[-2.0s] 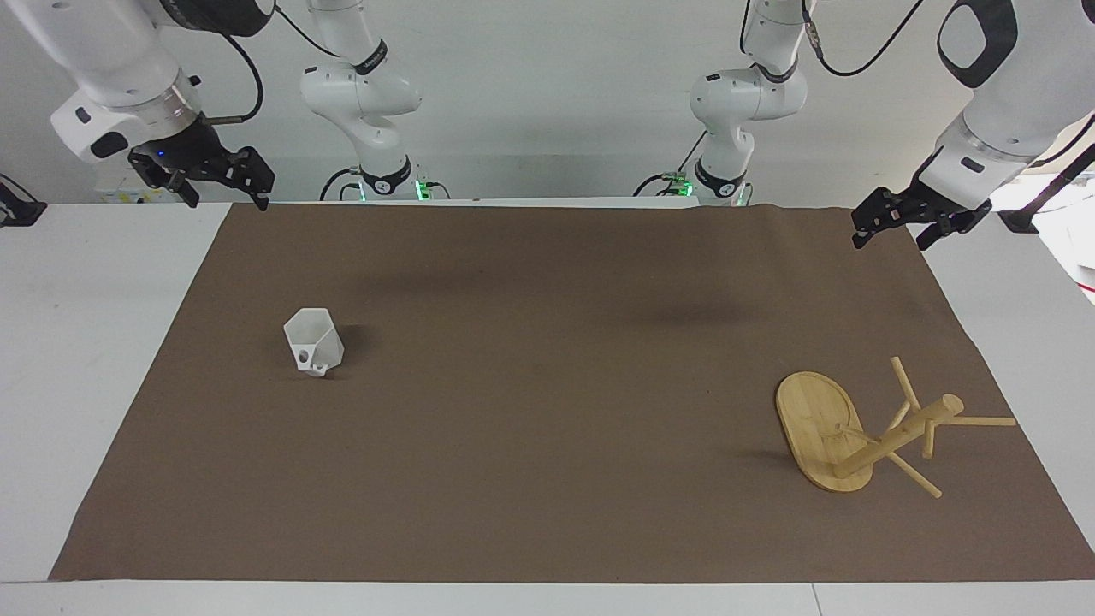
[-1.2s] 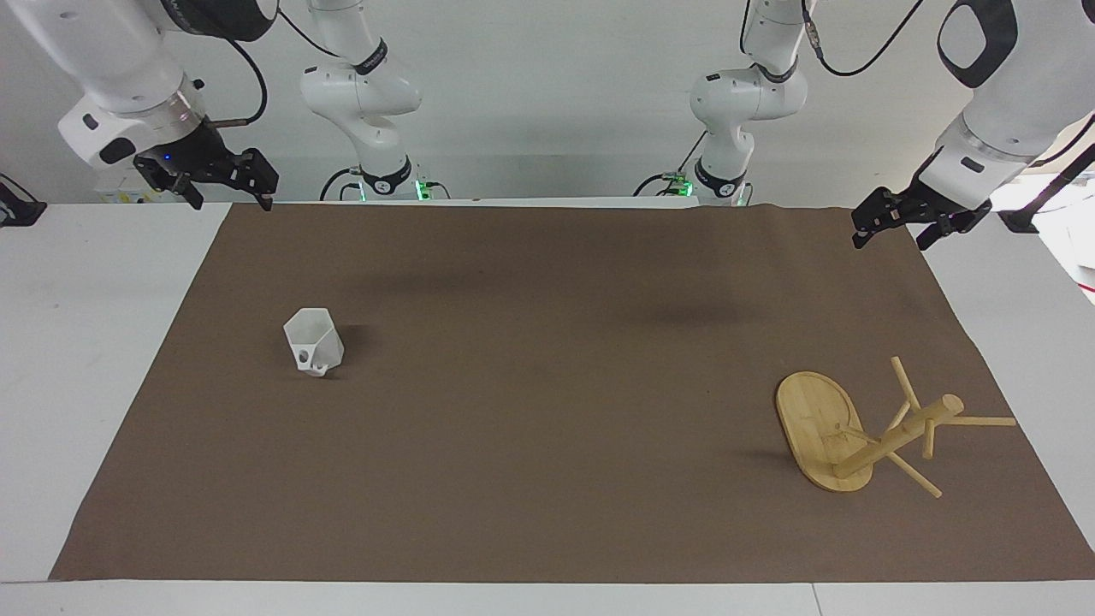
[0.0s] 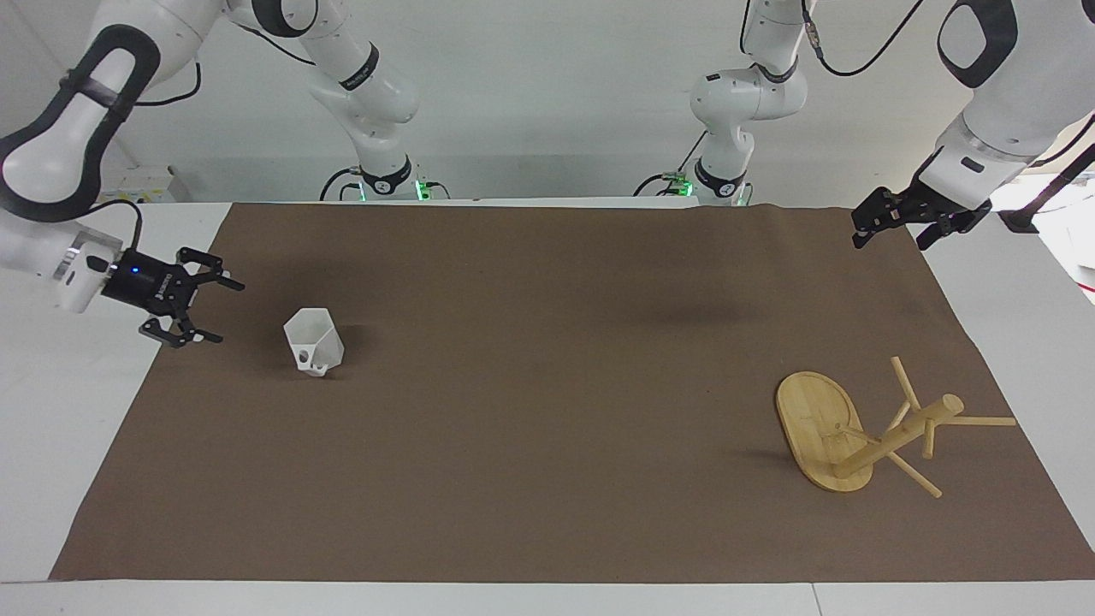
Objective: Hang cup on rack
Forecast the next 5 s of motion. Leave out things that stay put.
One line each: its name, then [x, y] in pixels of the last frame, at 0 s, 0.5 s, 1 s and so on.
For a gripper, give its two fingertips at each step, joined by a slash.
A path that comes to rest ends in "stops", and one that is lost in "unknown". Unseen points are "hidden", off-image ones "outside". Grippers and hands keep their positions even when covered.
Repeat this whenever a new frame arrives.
white faceted cup: [313, 341] [313, 341] [314, 341] [317, 342] [317, 342] [319, 339] [330, 335] [389, 336] [479, 342] [547, 340] [576, 332]
robot's left gripper: [862, 242]/[921, 243] [862, 242]/[921, 243] [860, 242]/[920, 243] [861, 242]/[920, 243] [860, 242]/[919, 243] [856, 242]/[916, 243] [854, 241]/[913, 242] [853, 244]/[912, 244] [714, 253]/[768, 243] [587, 262]/[636, 249] [568, 310]/[613, 295]
robot's right gripper: [222, 339]/[242, 292] [277, 366]/[291, 324] [296, 372]/[308, 331] [308, 372]/[318, 331] [320, 368]/[328, 327] [322, 356]/[330, 316] [345, 356]/[350, 323] [392, 359]/[393, 325] [502, 369]/[502, 332] [562, 369]/[563, 332] [589, 355]/[589, 320]

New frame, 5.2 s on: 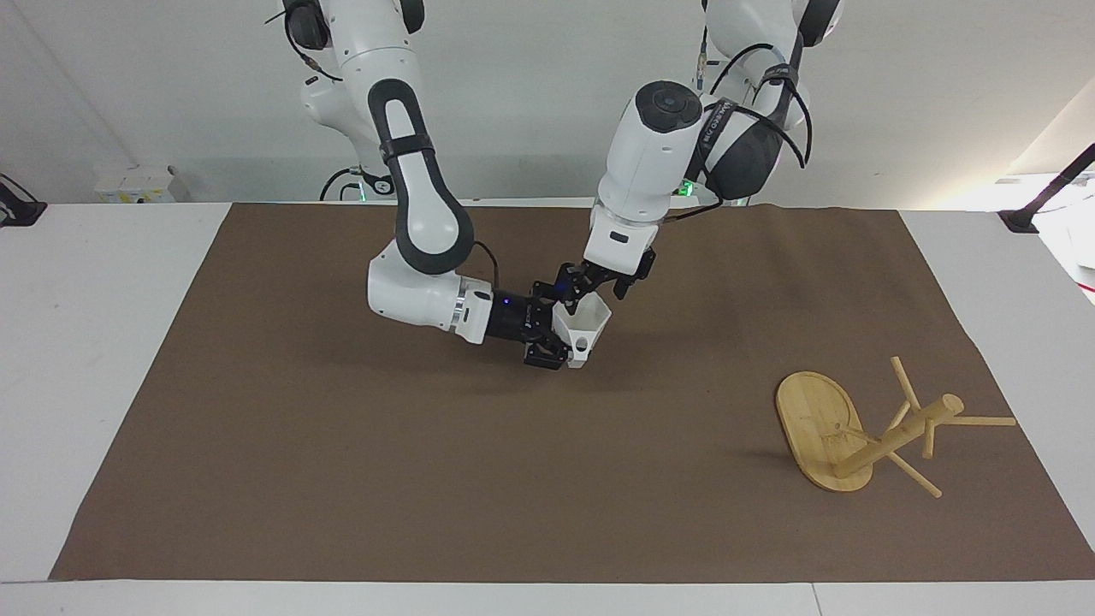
white faceted cup: [580, 329] [577, 329] [577, 329] [585, 329] [710, 362] [740, 391] [760, 419] [794, 423] [815, 423] [833, 437] [842, 447]
robot's left gripper: [576, 314]/[620, 299] [593, 324]/[612, 317] [600, 323]/[602, 322] [608, 322]/[610, 321] [734, 349]/[736, 348] [756, 377]/[757, 377] [773, 403]/[773, 403] [807, 407]/[807, 406] [831, 407]/[831, 406] [843, 407]/[845, 404] [871, 379]/[871, 363]
robot's right gripper: [589, 353]/[590, 317] [586, 356]/[588, 320] [586, 356]/[588, 320] [568, 355]/[568, 310] [431, 351]/[433, 307] [304, 337]/[323, 289] [223, 297]/[273, 260] [192, 211]/[258, 202] [197, 200]/[263, 197] stops

